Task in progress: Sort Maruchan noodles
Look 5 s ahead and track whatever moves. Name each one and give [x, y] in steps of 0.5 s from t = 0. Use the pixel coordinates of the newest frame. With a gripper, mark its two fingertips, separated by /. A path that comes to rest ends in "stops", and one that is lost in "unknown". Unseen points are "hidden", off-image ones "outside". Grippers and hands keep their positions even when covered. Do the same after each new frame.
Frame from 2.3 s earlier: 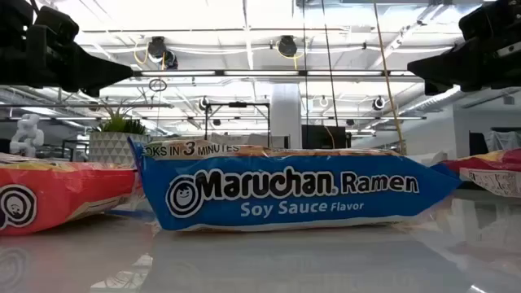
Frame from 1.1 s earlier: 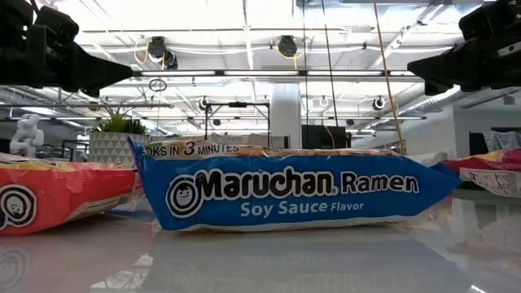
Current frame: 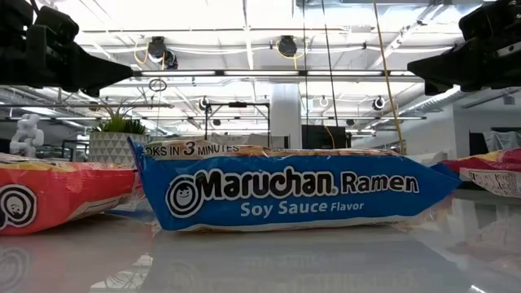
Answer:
robot's left gripper: [134, 74]/[132, 72] [134, 74]/[132, 72] [134, 74]/[132, 72] [134, 74]/[132, 72] [134, 74]/[132, 72] [134, 74]/[132, 72] [134, 74]/[132, 72] [134, 72]/[132, 70] [134, 71]/[132, 70] [131, 41]/[131, 39] [124, 14]/[124, 11]
robot's right gripper: [412, 76]/[412, 76] [412, 76]/[412, 76] [412, 76]/[412, 76] [412, 76]/[412, 76] [412, 76]/[412, 76] [412, 76]/[412, 76] [412, 76]/[412, 76] [412, 76]/[412, 76] [412, 76]/[412, 76] [406, 78]/[406, 78] [397, 76]/[397, 76]

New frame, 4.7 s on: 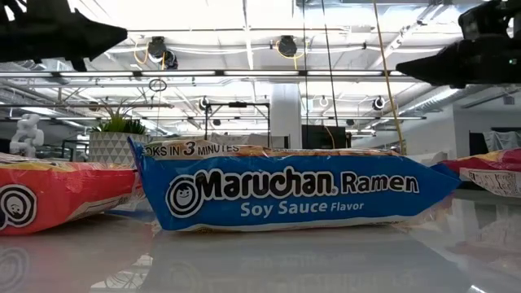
robot's left gripper: [129, 35]/[129, 32] [130, 4]/[130, 0] [154, 68]/[153, 66] [134, 102]/[134, 100] [109, 129]/[109, 127] [92, 165]/[90, 169] [92, 180]/[86, 185] [100, 198]/[91, 203] [104, 200]/[100, 202] [117, 195]/[115, 196] [136, 167]/[133, 168]
robot's right gripper: [399, 75]/[399, 75] [397, 76]/[397, 76] [398, 83]/[398, 83] [405, 99]/[405, 99] [393, 56]/[393, 56] [381, 54]/[381, 54] [381, 53]/[381, 53] [380, 48]/[380, 48] [380, 47]/[380, 47] [380, 47]/[380, 47] [379, 22]/[379, 22]

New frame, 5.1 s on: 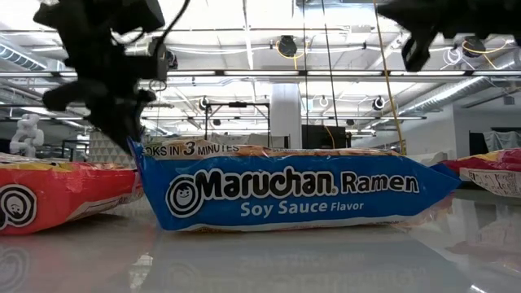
blue Maruchan ramen packet: hidden [168, 191] [168, 191] [168, 191] [168, 191] [168, 191] [170, 185] [176, 169] [184, 103] [187, 55] [181, 33]
robot's left gripper: [141, 154]/[138, 155] [154, 87]/[151, 86] [146, 79]/[143, 77] [118, 122]/[113, 115] [116, 163]/[103, 171] [131, 179]/[127, 189] [133, 199]/[129, 203] [148, 162]/[148, 162] [164, 82]/[164, 82] [173, 21]/[173, 20] outside
robot's right gripper: [379, 3]/[379, 3] outside outside outside outside outside outside outside outside outside outside

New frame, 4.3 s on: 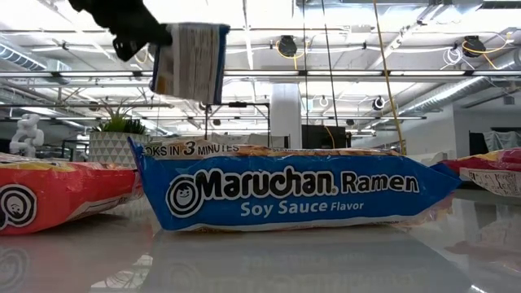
blue Maruchan ramen packet: [190, 63] [183, 42] [177, 20] [174, 5] [177, 3] stops
robot's left gripper: [172, 40]/[171, 40] [170, 0]/[169, 0] outside outside outside outside outside outside outside outside outside

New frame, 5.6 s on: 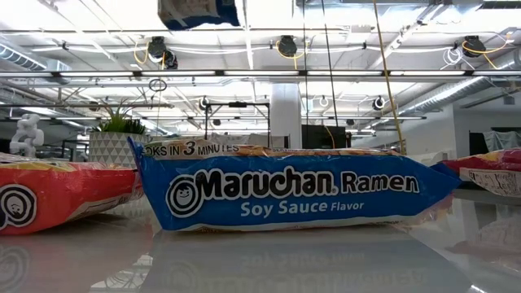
blue Maruchan ramen packet: [197, 2] [188, 81] [160, 191] [160, 191] [160, 191] [160, 191] [160, 191] [160, 191] [159, 186] [161, 186] [182, 160]
robot's left gripper: outside outside outside [117, 91]/[114, 83] [89, 142]/[87, 139] [107, 168]/[106, 168] [106, 182]/[103, 184] [122, 181]/[119, 182] [119, 198]/[112, 201] [133, 192]/[132, 192] [162, 144]/[161, 144]
robot's right gripper: outside outside outside [227, 43]/[234, 53] [226, 40]/[233, 50] [223, 36]/[229, 47] [223, 35]/[229, 46] [223, 35]/[229, 46] [223, 34]/[229, 45] [223, 35]/[229, 46] [225, 42]/[232, 54]

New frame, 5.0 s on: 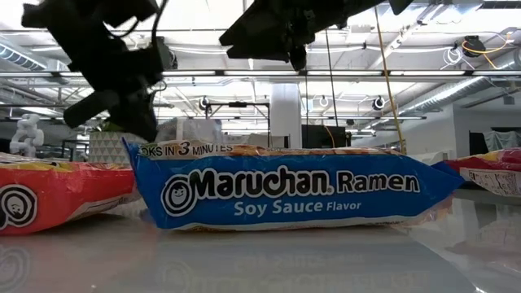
blue Maruchan ramen packet: [182, 160] [174, 133] [185, 90] [187, 61] [188, 55] stops
robot's left gripper: [162, 144]/[161, 144] [170, 107]/[170, 107] [174, 63]/[174, 63] [176, 33]/[176, 33] [179, 31]/[179, 31] stops
robot's right gripper: [225, 42]/[232, 54] [228, 51]/[240, 70] [230, 58]/[246, 74] [226, 38]/[244, 57] [229, 26]/[243, 53] [204, 38]/[222, 65] [193, 54]/[211, 73] [194, 41]/[210, 62] [196, 43]/[209, 60] [196, 39]/[206, 52] [196, 44]/[205, 55]

